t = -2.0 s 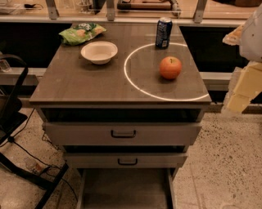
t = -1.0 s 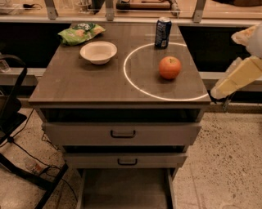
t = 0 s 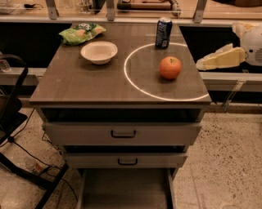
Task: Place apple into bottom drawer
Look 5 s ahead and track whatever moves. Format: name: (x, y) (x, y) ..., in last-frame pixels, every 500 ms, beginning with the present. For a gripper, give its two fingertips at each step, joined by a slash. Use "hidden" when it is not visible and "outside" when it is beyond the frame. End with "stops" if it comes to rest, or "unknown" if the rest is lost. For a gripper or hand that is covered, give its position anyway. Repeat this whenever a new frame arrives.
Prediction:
red apple: (170, 68) (170, 68) (170, 68) (170, 68) (170, 68) (170, 68) (170, 68) (166, 69) (165, 69) (164, 69) (176, 74)
robot gripper: (198, 65)/(234, 26) (189, 64)/(222, 28) (180, 64)/(210, 31) (173, 70)/(201, 39) (167, 74)/(192, 45) (161, 78)/(184, 50) (155, 79)/(175, 55) (155, 74)/(165, 60) (154, 73)/(163, 60) (153, 73)/(162, 60) (166, 79)/(175, 63)

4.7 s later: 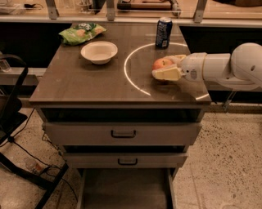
red apple: (163, 69) (183, 76) (202, 83) (223, 101) (234, 132) (232, 141) (225, 151) (215, 164) (205, 182) (195, 187) (188, 188)
robot gripper: (153, 73)/(162, 60) (172, 82)/(182, 65) (191, 90)/(201, 71) (211, 108)/(221, 87) (222, 139)/(232, 119) (221, 148)/(231, 128) (214, 158)/(224, 139) (205, 171)/(215, 152) (197, 191)/(204, 170) (189, 196)/(194, 176) (182, 197)/(186, 178)

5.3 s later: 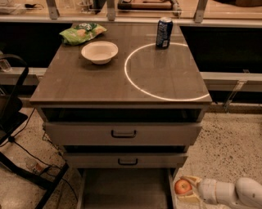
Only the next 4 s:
red apple: (183, 188) (169, 188) (156, 187) (148, 186) (142, 186) (136, 186) (131, 187) stops
robot gripper: (178, 198)/(181, 178) (163, 196)/(167, 179) (151, 194)/(156, 179) (143, 193)/(149, 178) (136, 192)/(143, 178) (131, 193)/(137, 178) (126, 193)/(131, 178) stops

